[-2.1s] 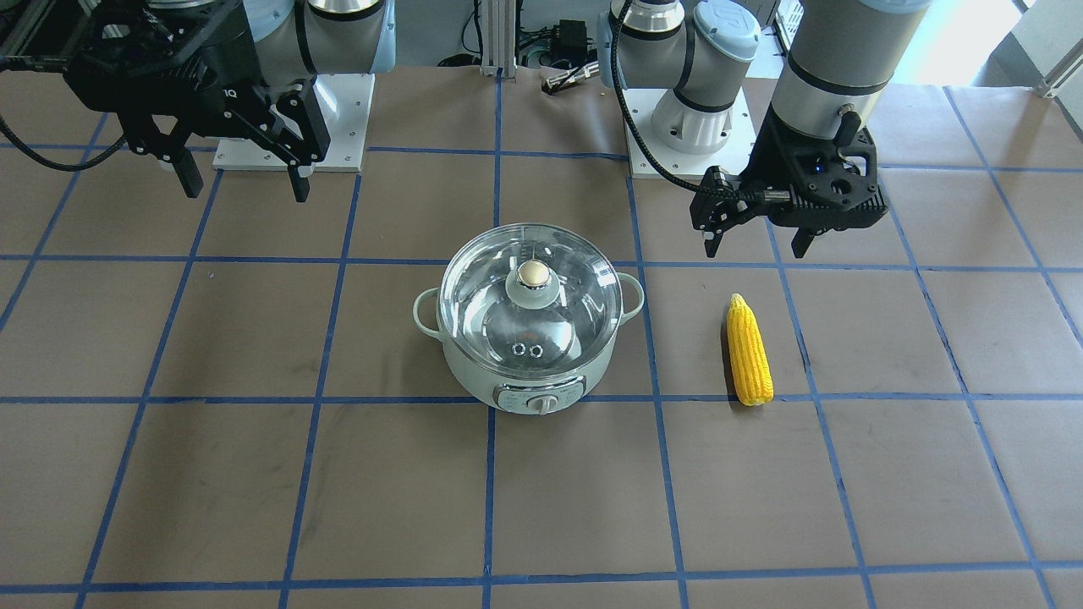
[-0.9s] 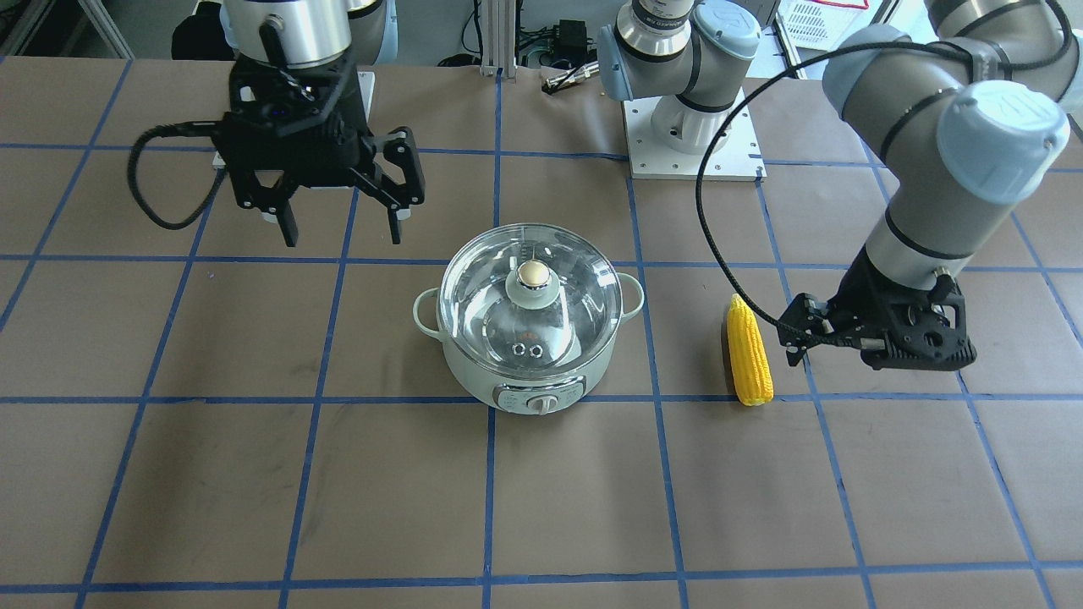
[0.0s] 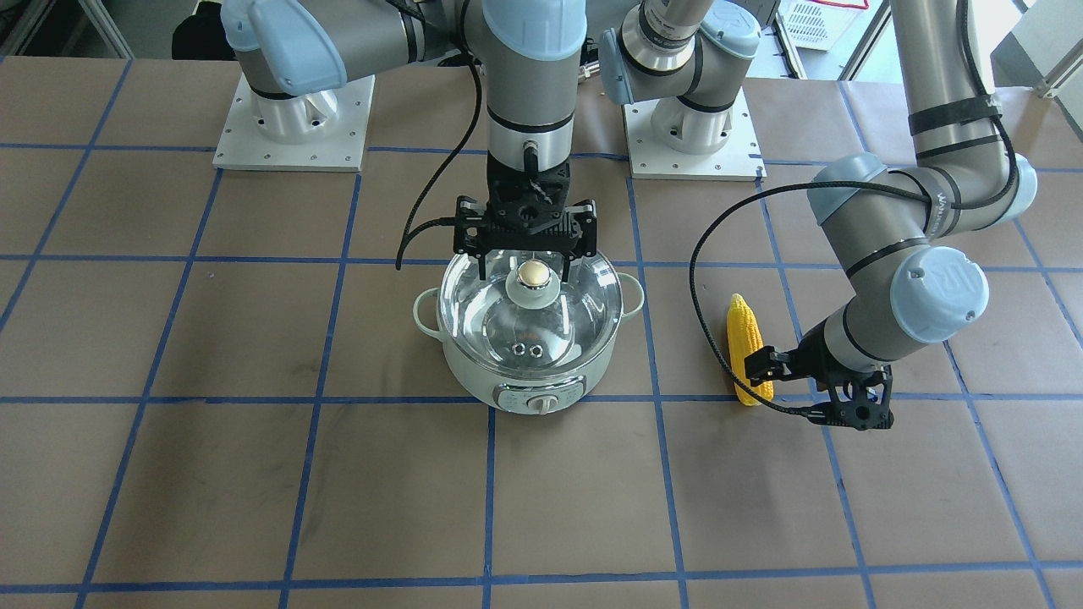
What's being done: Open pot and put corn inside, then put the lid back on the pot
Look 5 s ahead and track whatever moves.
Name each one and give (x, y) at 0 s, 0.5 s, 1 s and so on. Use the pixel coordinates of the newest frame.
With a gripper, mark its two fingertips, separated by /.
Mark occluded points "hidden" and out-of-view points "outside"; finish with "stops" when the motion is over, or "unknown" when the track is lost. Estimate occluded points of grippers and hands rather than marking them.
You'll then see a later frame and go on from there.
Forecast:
glass pot lid with knob: (531, 296) (531, 296) (531, 296) (531, 297) (530, 298) (519, 300) (435, 301) (351, 303) (292, 306) (235, 309) (214, 309)
yellow corn cob: (748, 350) (748, 350) (749, 350) (772, 336) (795, 323) (809, 309) (755, 293) (701, 277) (632, 290) (561, 305) (541, 312)
robot's left gripper: (812, 383)/(752, 380) (787, 369)/(731, 365) (758, 365)/(729, 364) (759, 348)/(734, 348) (794, 340)/(778, 342) (800, 338)/(797, 338) (776, 331)/(773, 331) (700, 312)/(697, 312) (596, 289)/(593, 289) (552, 303)/(549, 303) (542, 324)/(528, 324)
robot's right gripper: (562, 286)/(488, 283) (570, 303)/(500, 300) (564, 304)/(499, 300) (560, 296)/(500, 293) (555, 293)/(507, 291) (552, 284)/(516, 284) (538, 279)/(499, 279) (382, 282)/(336, 283) (266, 282)/(217, 283) (235, 286)/(187, 288) (225, 287)/(176, 289)

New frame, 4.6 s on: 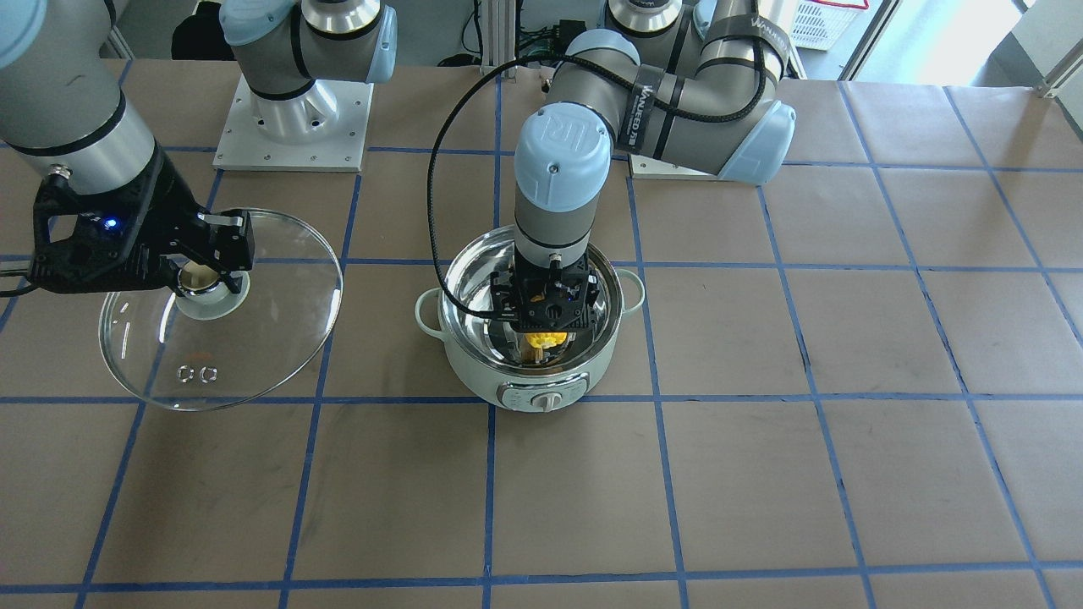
glass pot lid with knob: (220, 310) (212, 308) (205, 307) (202, 307) (210, 308) (253, 313) (356, 318) (444, 303) (532, 288) stops
robot's left gripper: (544, 314)/(541, 314) (543, 323)/(526, 324) (573, 312)/(507, 314) (635, 314)/(564, 313) (768, 323)/(688, 323) (816, 317)/(730, 320) (807, 317)/(723, 319) (812, 317)/(728, 319) (824, 315)/(739, 319) stops
robot's right gripper: (233, 287)/(184, 289) (222, 286)/(173, 288) (215, 284)/(166, 285) (212, 287)/(163, 287) (221, 287)/(172, 288) (279, 300)/(232, 299) (415, 294)/(372, 293) (517, 267)/(476, 267) (554, 267)/(516, 267) (558, 279)/(521, 282) (553, 288)/(517, 292)

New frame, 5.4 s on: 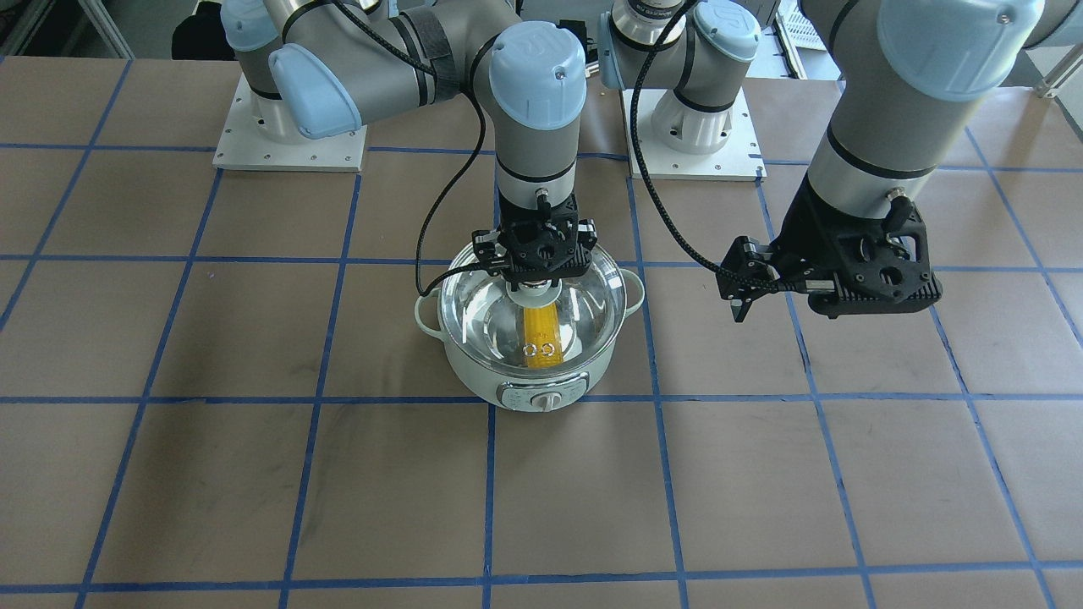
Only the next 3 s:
robot's right gripper: (552, 288)/(516, 291) (551, 285)/(515, 288) (550, 286)/(514, 289) (562, 284)/(503, 288) (513, 295)/(437, 303) (369, 258)/(277, 268) (305, 251)/(204, 254)

